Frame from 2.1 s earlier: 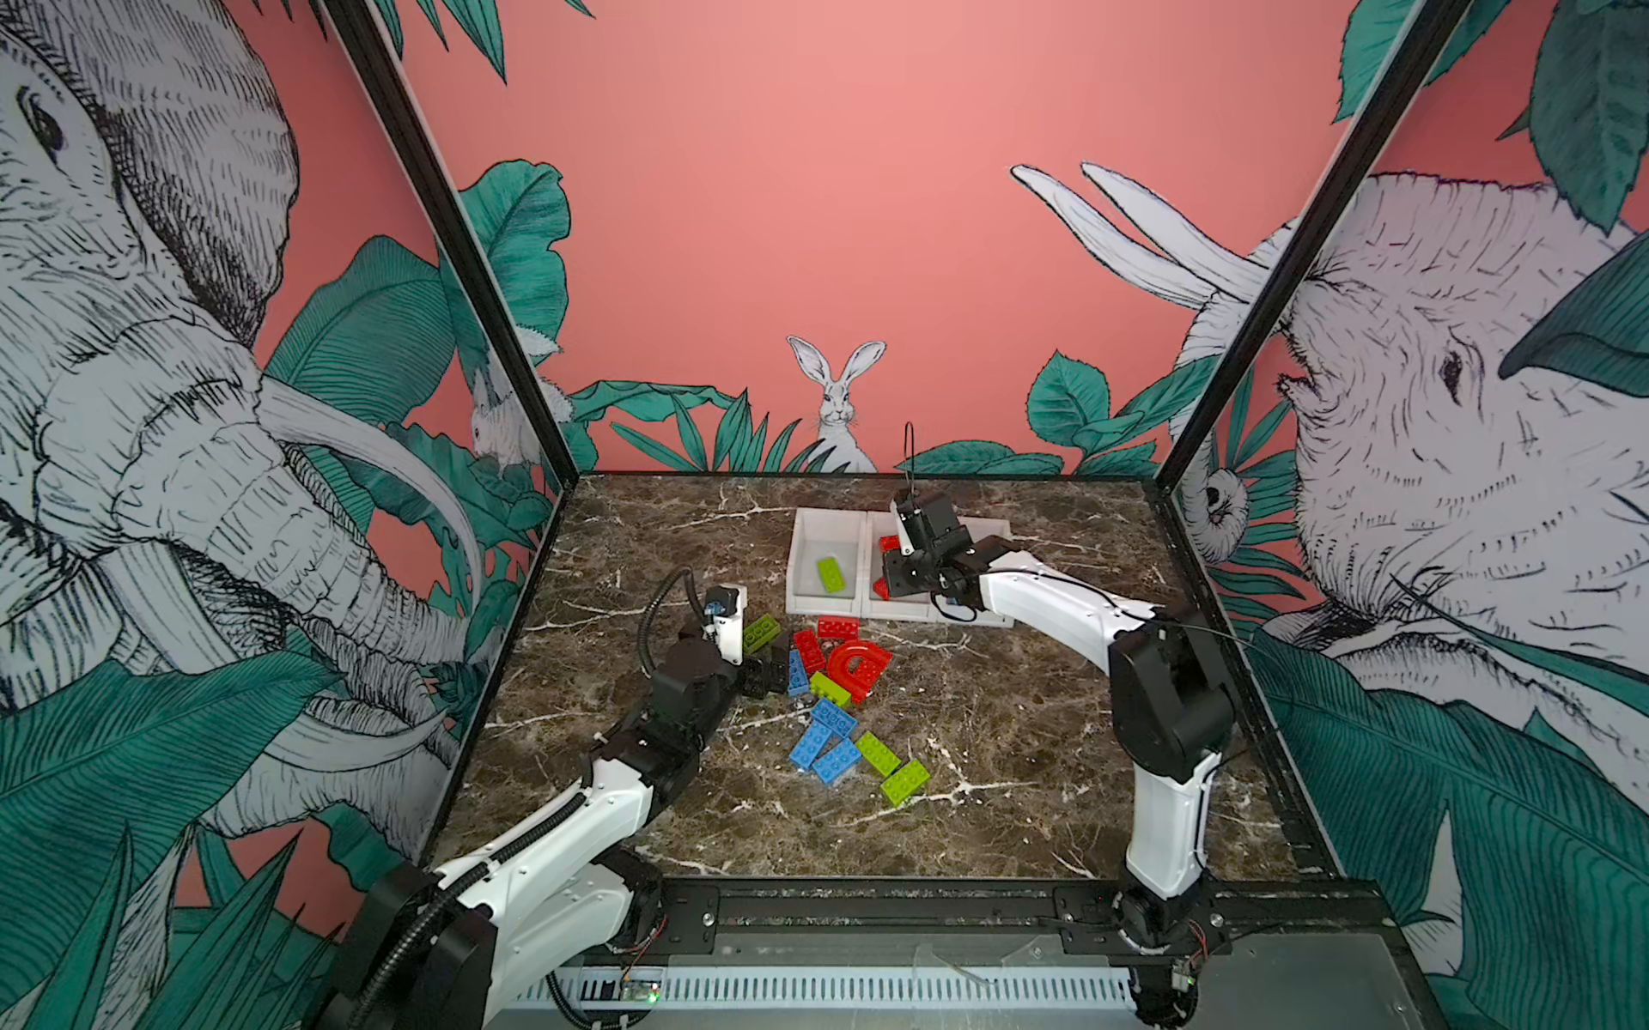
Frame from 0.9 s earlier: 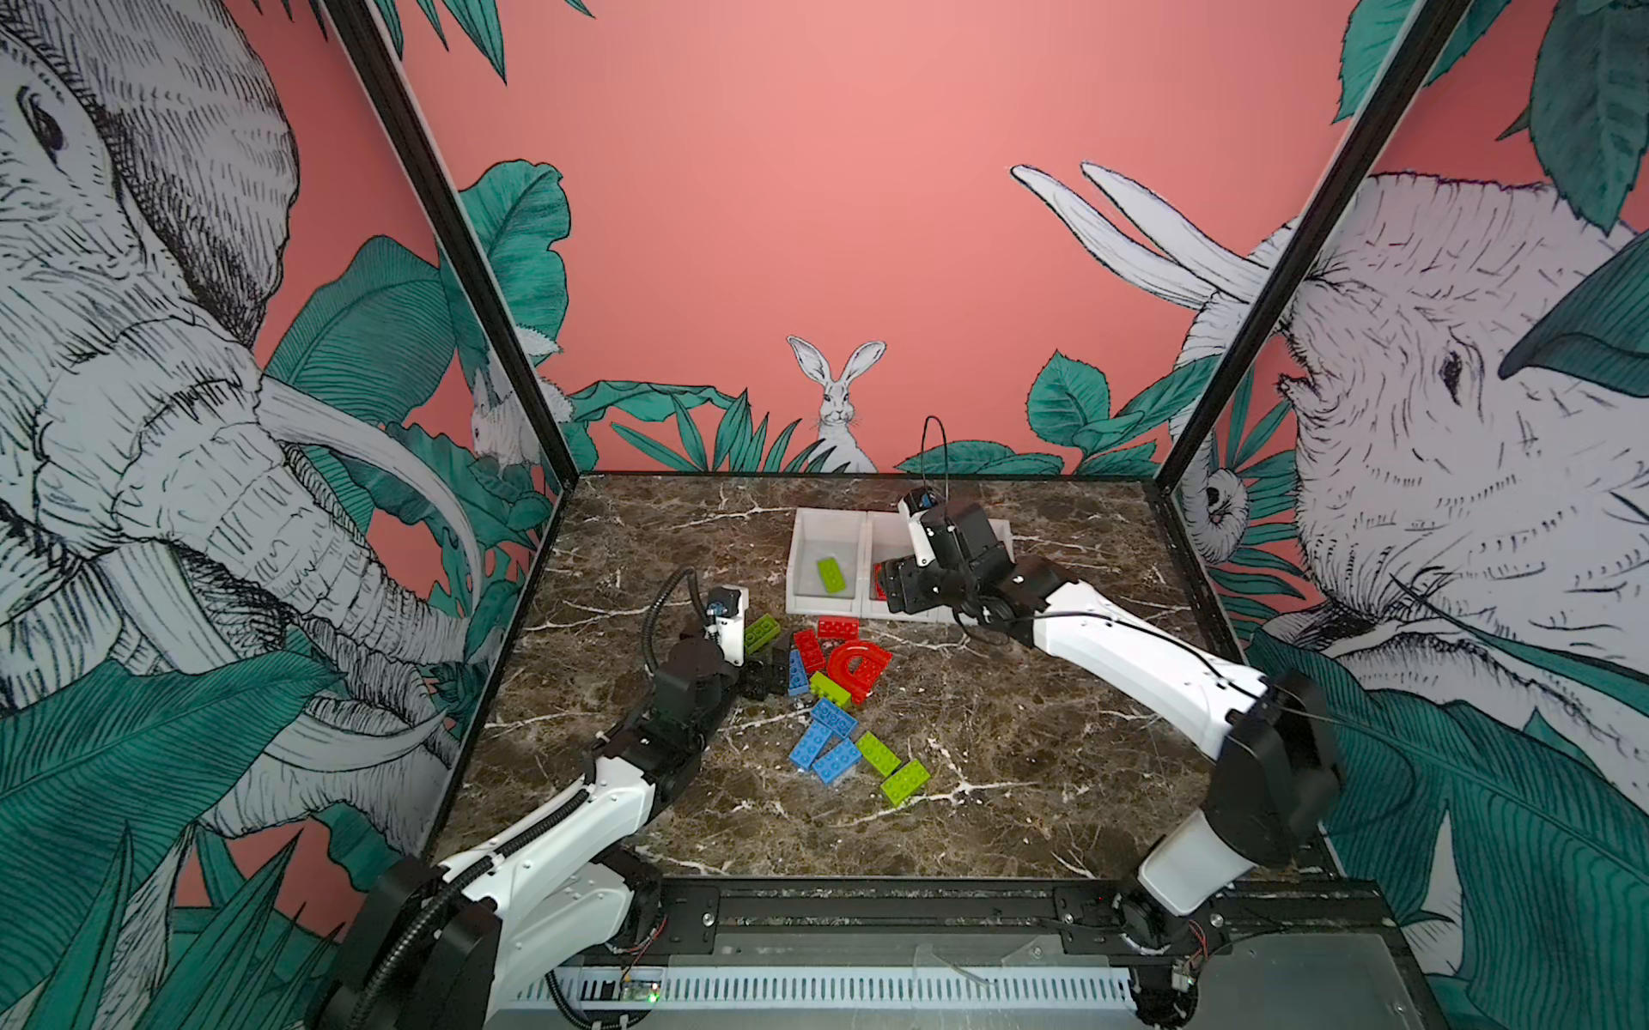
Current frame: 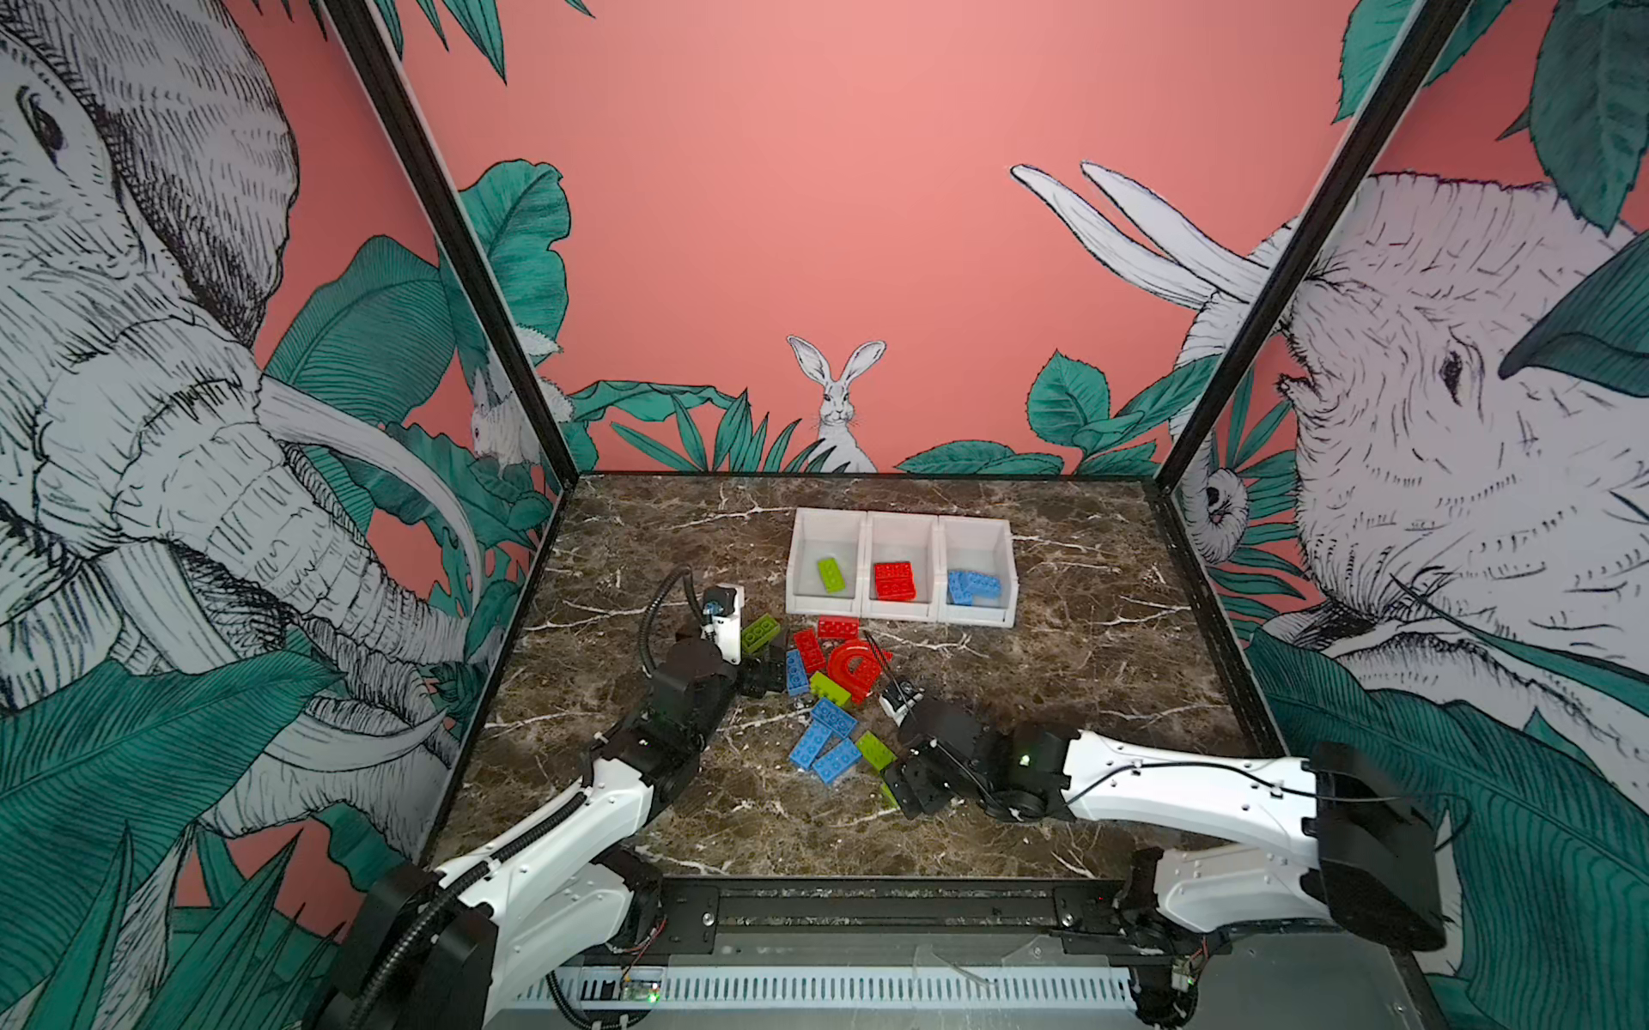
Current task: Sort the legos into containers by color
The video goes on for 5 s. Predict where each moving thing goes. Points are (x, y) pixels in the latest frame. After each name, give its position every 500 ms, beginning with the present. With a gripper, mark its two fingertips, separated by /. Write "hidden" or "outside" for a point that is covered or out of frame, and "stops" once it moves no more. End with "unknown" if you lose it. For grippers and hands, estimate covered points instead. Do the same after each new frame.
lime green brick: (904, 780) hidden hidden hidden hidden hidden hidden hidden hidden (817, 572) (817, 572)
right gripper: (886, 772)/(907, 814) (881, 783)/(904, 821) (884, 785)/(904, 821) (884, 785)/(904, 821) (902, 783)/(922, 819) (843, 672)/(862, 707) (814, 556)/(824, 592) (805, 563)/(813, 597) (800, 572)/(811, 607) (831, 600)/(848, 640) (895, 702)/(916, 744)

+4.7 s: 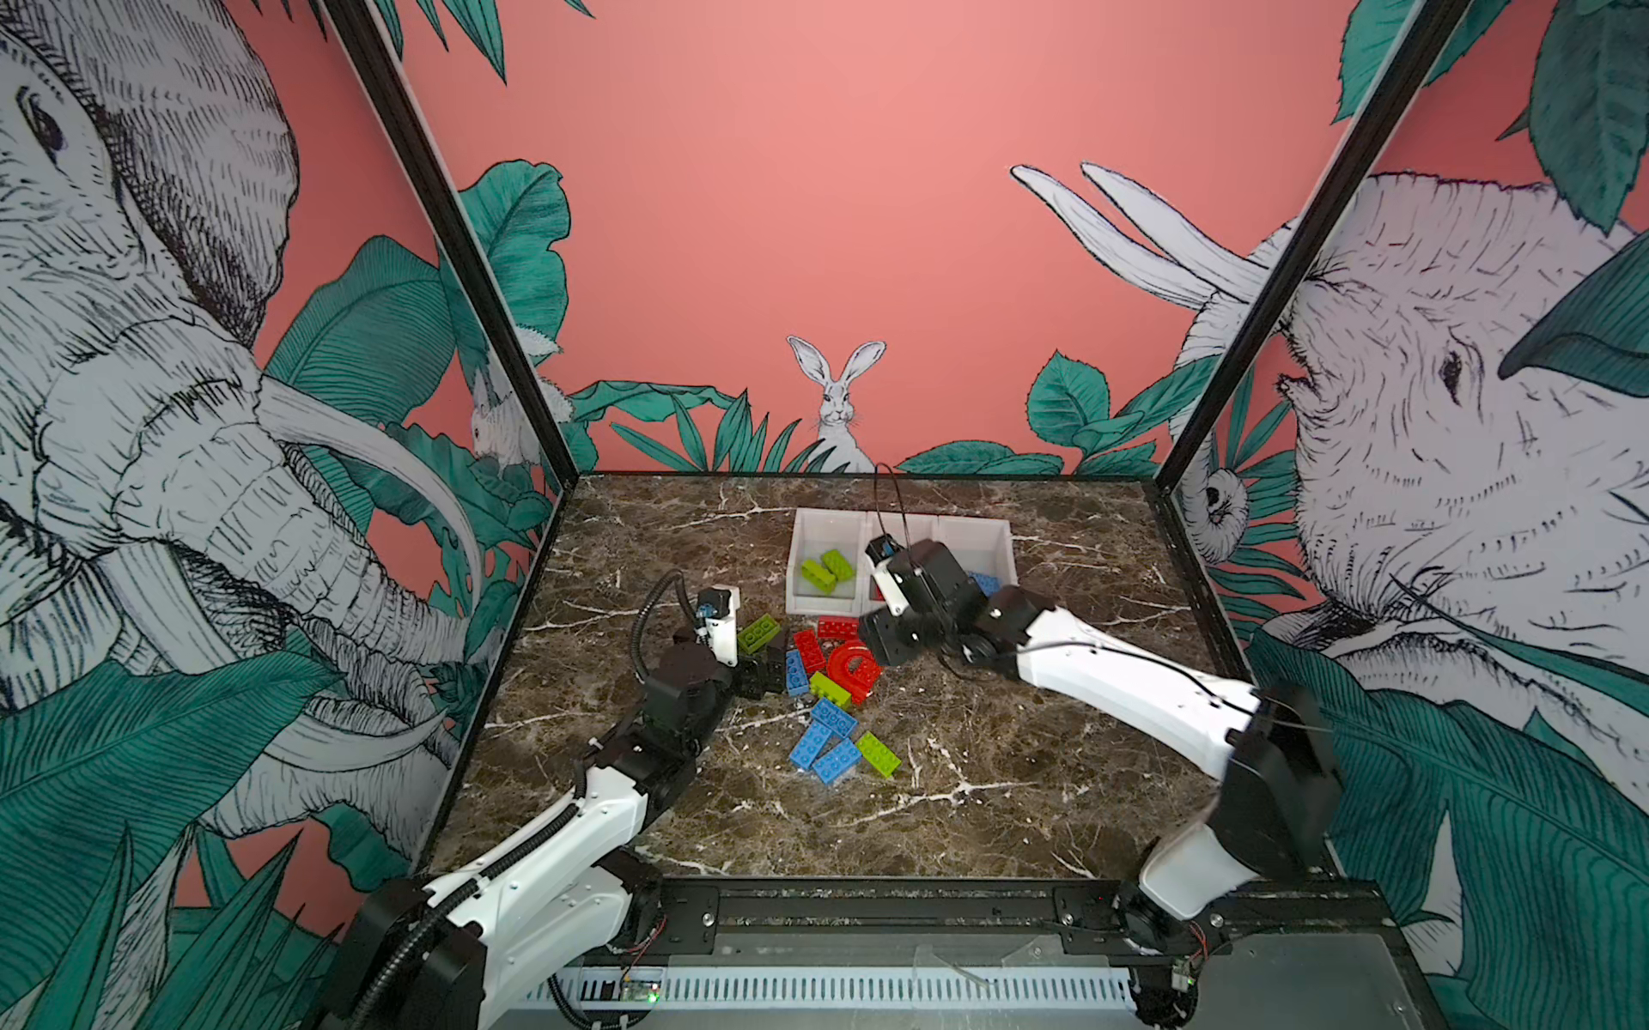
lime green brick: (879, 754) (879, 754) (879, 754) (879, 754) (879, 754) (883, 750) (888, 705) (865, 624) (814, 530) hidden (824, 574)
right gripper: (861, 621)/(879, 662) (917, 757)/(940, 798) (889, 765)/(912, 806) (867, 765)/(893, 802) (861, 765)/(886, 798) (879, 763)/(900, 798) (892, 725)/(911, 763) (865, 644)/(880, 681) (801, 538)/(812, 574) (807, 548)/(817, 587) (830, 554)/(840, 597)

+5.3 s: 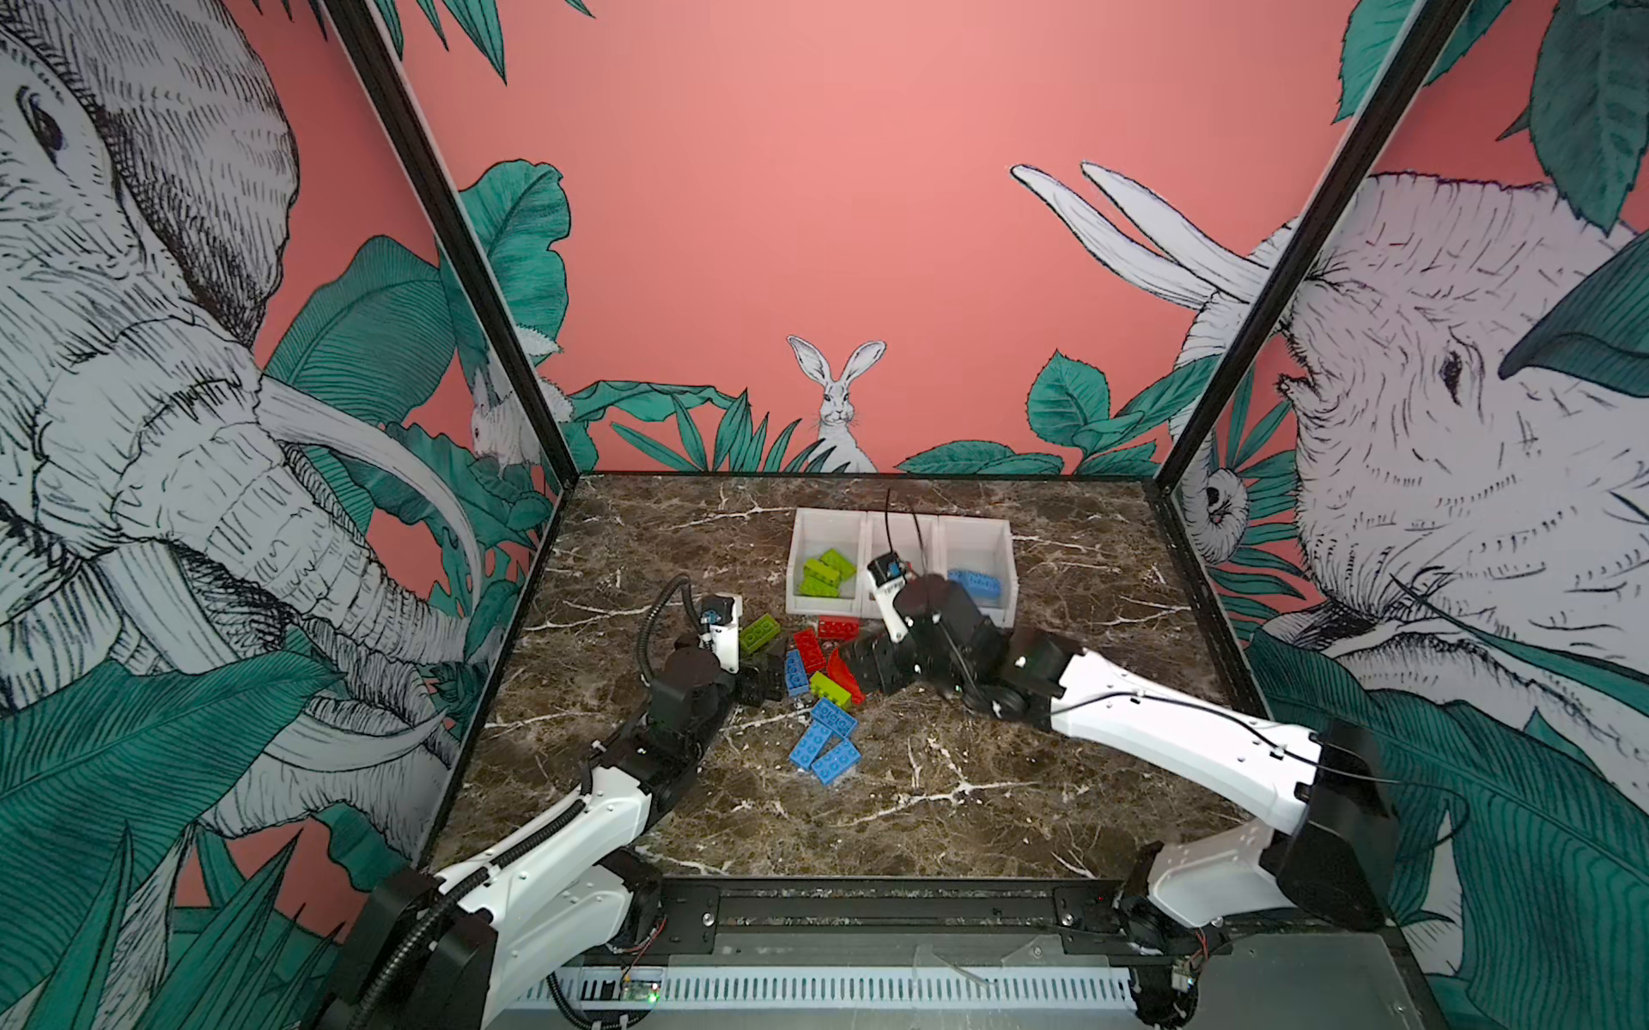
blue brick: (835, 762) (835, 762) (835, 762) (835, 762) hidden hidden hidden hidden (969, 579) hidden hidden
right gripper: (845, 649)/(866, 690) (816, 728)/(841, 767) (808, 762)/(834, 797) (809, 767)/(833, 798) (815, 765)/(838, 796) (856, 685)/(872, 718) (904, 586)/(911, 621) (940, 543)/(943, 579) (946, 551)/(945, 590) (928, 558)/(929, 603) (873, 600)/(881, 641)

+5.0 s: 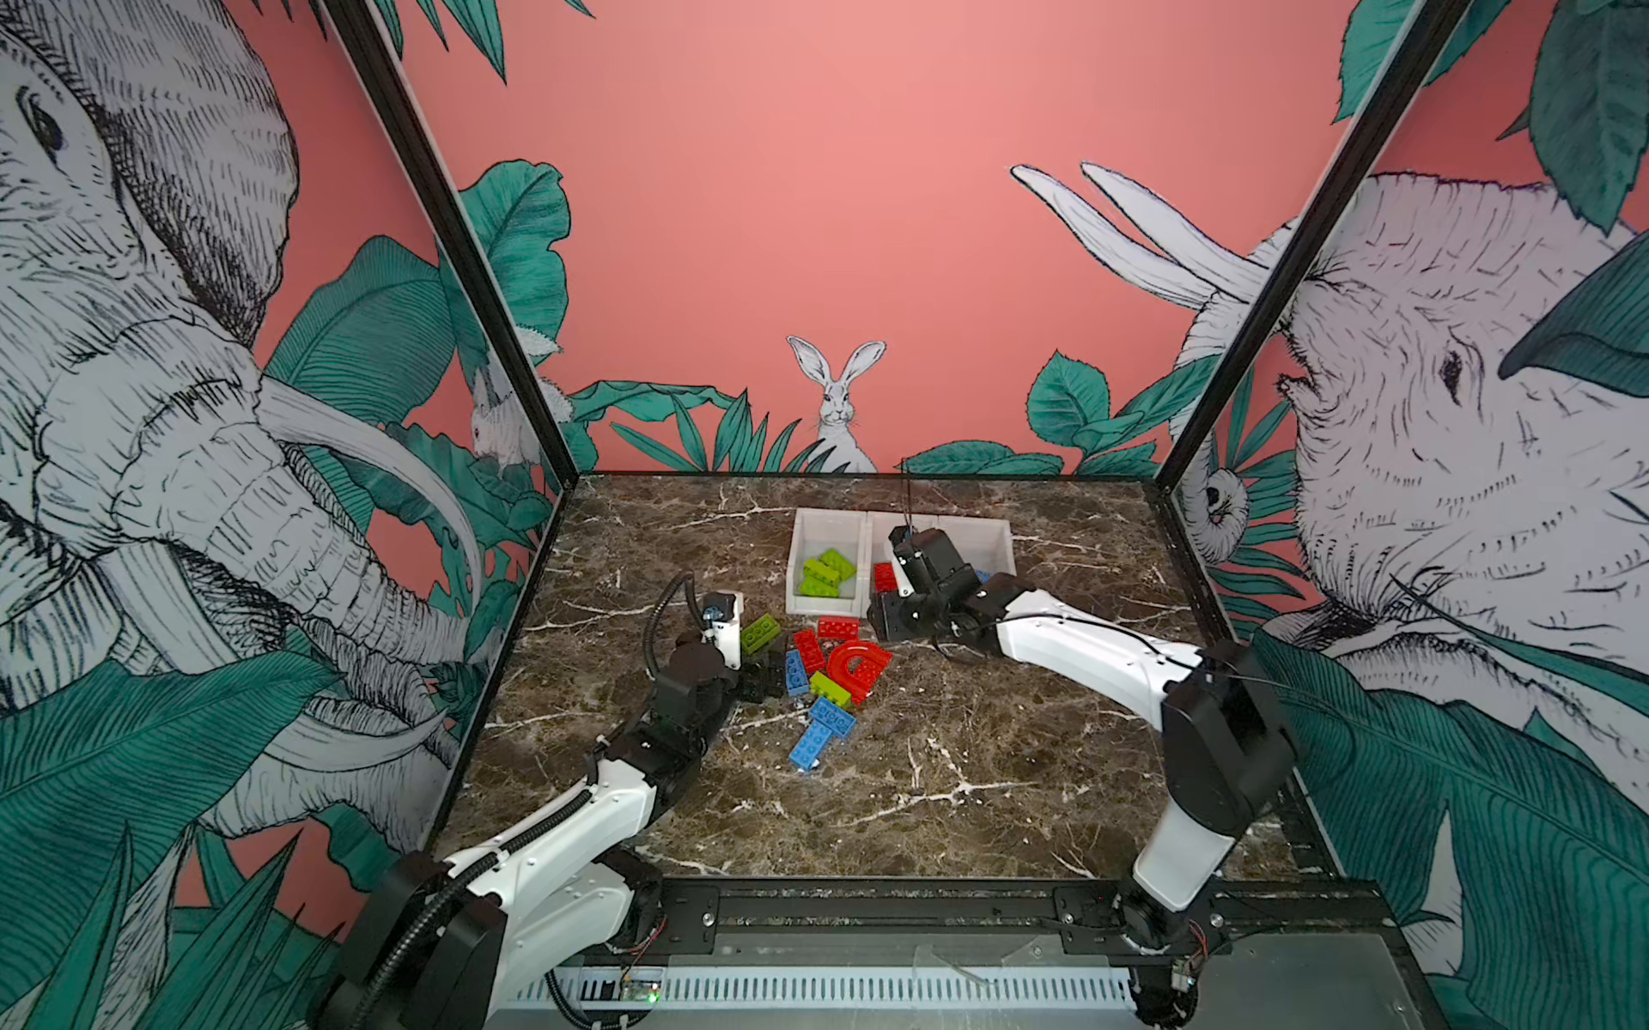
red arch piece: (858, 669) (858, 669) (853, 669) (872, 669) (895, 669) (907, 669) (912, 664) (917, 655) (921, 628) (924, 574) (911, 559)
right gripper: (873, 600)/(881, 641) (863, 633)/(879, 675) (850, 644)/(868, 680) (877, 641)/(895, 680) (898, 641)/(909, 676) (909, 643)/(916, 676) (913, 640)/(920, 674) (919, 633)/(925, 668) (924, 608)/(928, 643) (927, 556)/(930, 590) (915, 534)/(917, 568)

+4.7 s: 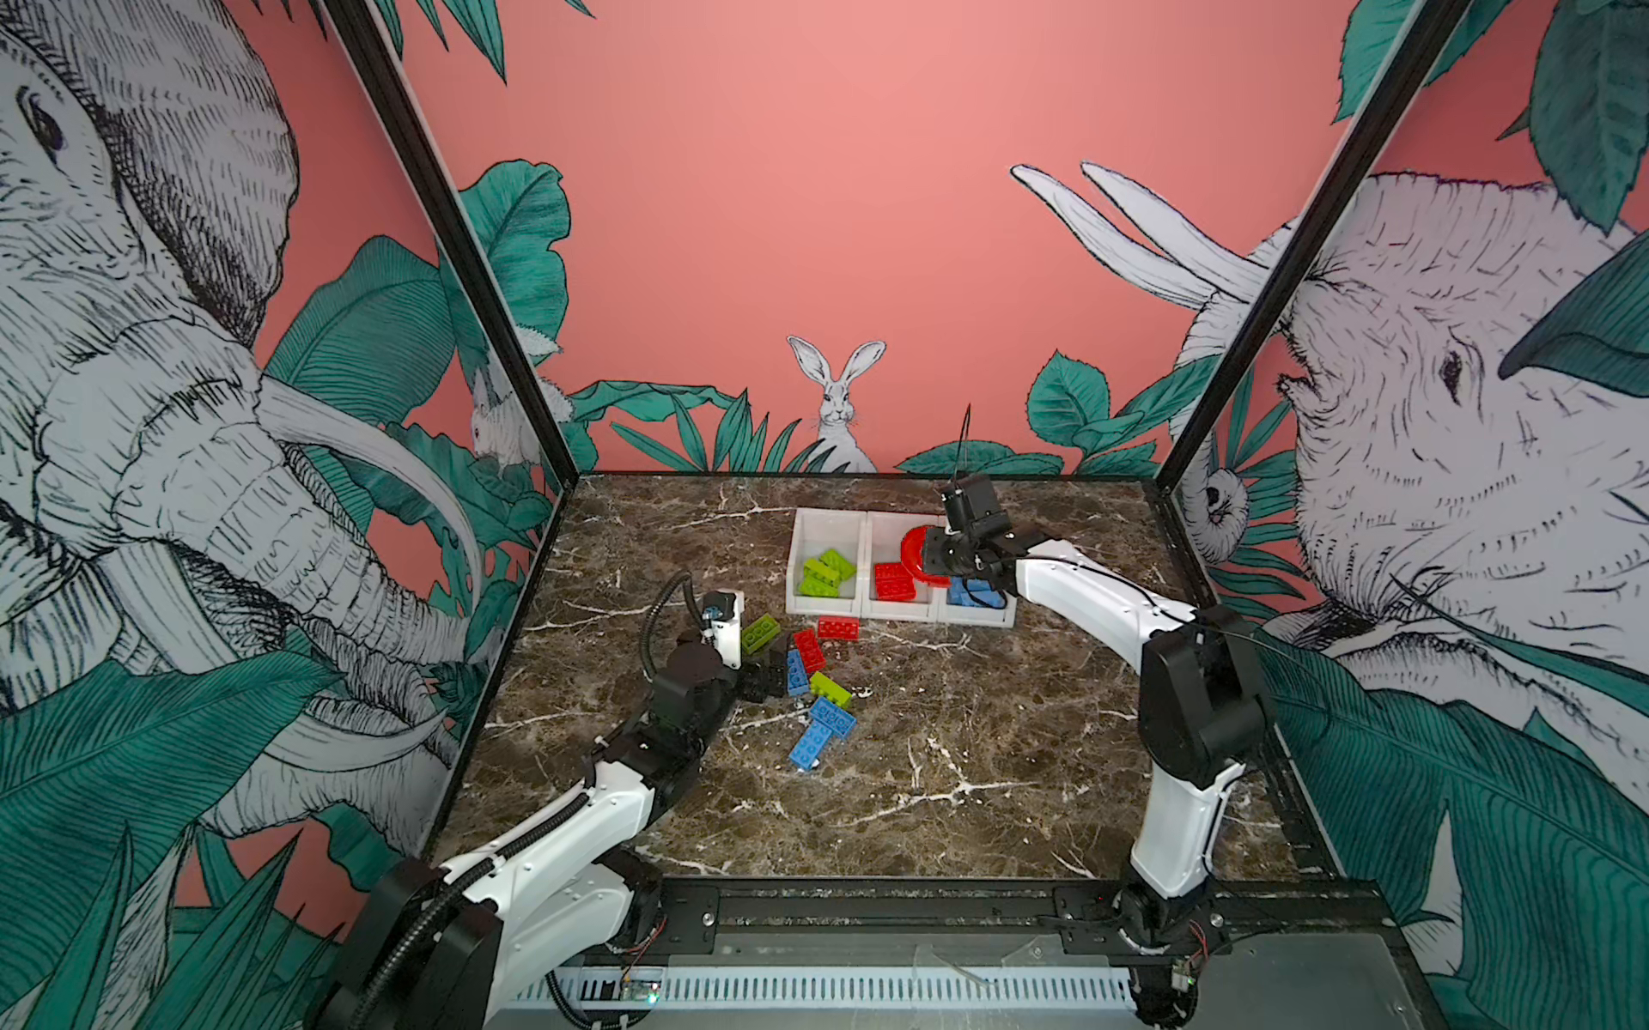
right gripper: (928, 538)/(930, 572) (909, 532)/(910, 566) (899, 551)/(902, 590) (847, 611)/(863, 649) (820, 651)/(844, 681) (812, 669)/(836, 693) (815, 671)/(835, 695) (822, 658)/(840, 683) (820, 594)/(839, 625) (823, 541)/(837, 576) (836, 566)/(851, 605)

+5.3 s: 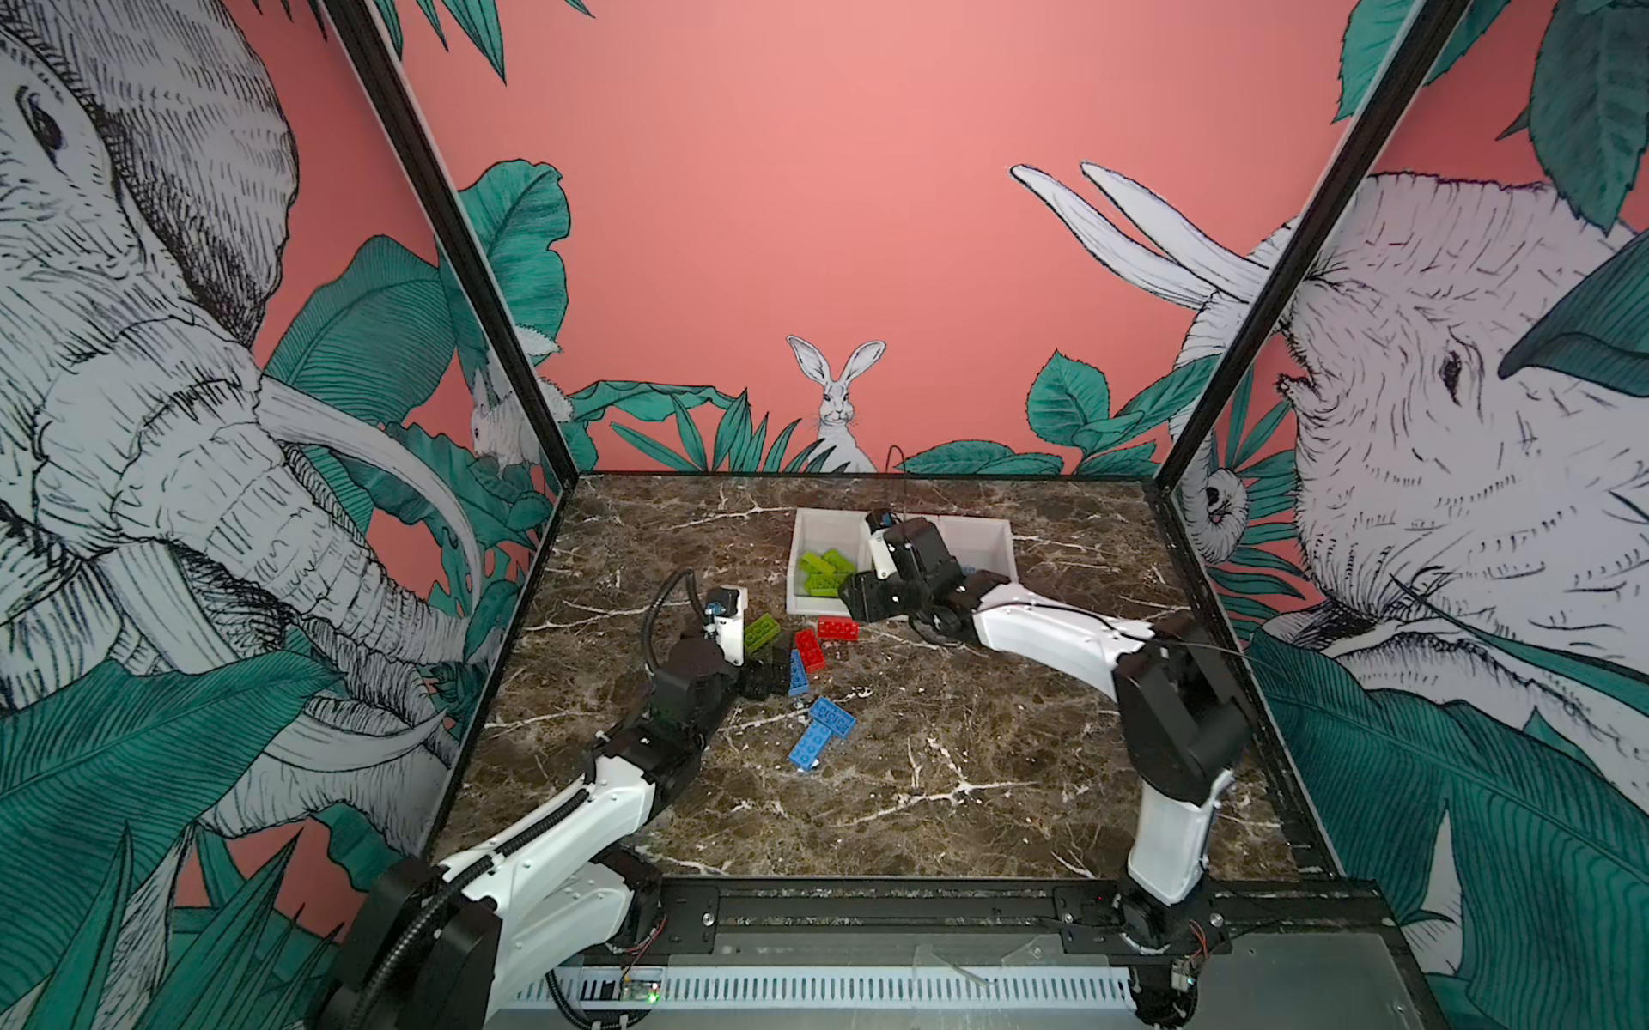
blue brick: (809, 747) (809, 747) (809, 747) (809, 747) (809, 747) (831, 722) (871, 677) hidden hidden (977, 561) (977, 561)
left gripper: (783, 651)/(788, 685) (833, 680)/(827, 718) (835, 723)/(819, 766) (834, 731)/(817, 772) (833, 734)/(817, 772) (852, 713)/(836, 749) (925, 642)/(910, 676) (1002, 588)/(986, 620) (999, 563)/(983, 597) (977, 566)/(960, 603) (900, 637)/(886, 679)
right gripper: (842, 579)/(858, 621) (933, 596)/(942, 639) (1004, 611)/(1007, 659) (1010, 612)/(1013, 661) (1007, 611)/(1011, 660) (1017, 613)/(1018, 661) (1045, 620)/(1039, 666) stops

